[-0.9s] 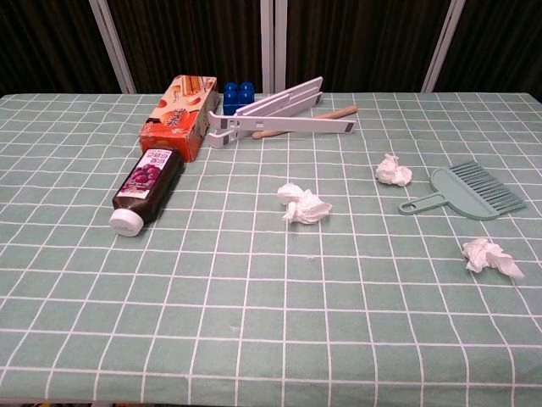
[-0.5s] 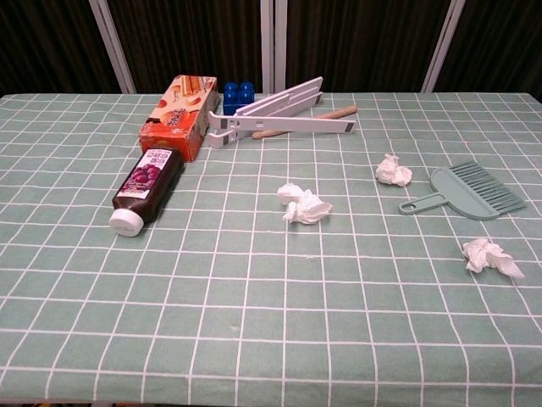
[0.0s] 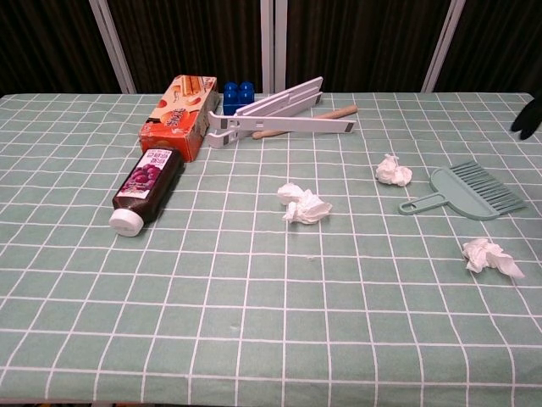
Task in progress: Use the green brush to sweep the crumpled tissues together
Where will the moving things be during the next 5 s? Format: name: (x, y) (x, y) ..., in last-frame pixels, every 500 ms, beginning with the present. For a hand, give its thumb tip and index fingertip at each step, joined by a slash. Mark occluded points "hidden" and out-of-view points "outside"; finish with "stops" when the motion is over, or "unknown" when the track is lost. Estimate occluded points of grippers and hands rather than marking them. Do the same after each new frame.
green hand brush: (468, 192) (468, 192) (468, 192) (469, 190) (471, 172) (439, 143) (366, 160) (368, 154) (486, 170) (481, 203) (381, 186)
crumpled white tissue: (393, 171) (393, 171) (393, 171) (393, 171) (393, 171) (385, 174) (344, 189) (323, 197) stops
crumpled white tissue: (491, 258) (491, 258) (491, 258) (491, 258) (491, 258) (491, 258) (491, 258) (491, 258) (491, 258) (461, 253) (367, 229)
right robot hand: (540, 171)/(522, 138) (456, 201)/(424, 170) (439, 210)/(415, 189) (433, 212)/(416, 196) (437, 182)/(425, 169) (413, 126)/(408, 115) (348, 135)/(342, 122) (358, 121)/(350, 109) (491, 133)/(478, 127) (482, 165)/(473, 159) (374, 149)/(372, 144)

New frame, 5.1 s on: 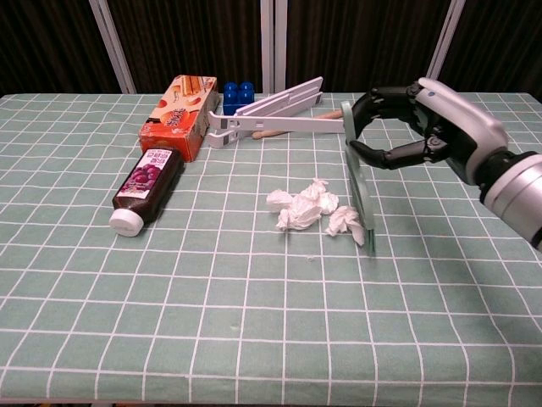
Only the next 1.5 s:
green hand brush: (359, 181) (358, 169) (467, 154) (480, 188)
crumpled white tissue: (320, 198) (307, 191) stops
crumpled white tissue: (346, 223) (323, 218) (326, 217) (329, 215)
right robot hand: (350, 143)/(350, 139) (344, 135)/(347, 129) (448, 132)/(443, 122) (467, 181)/(453, 164)

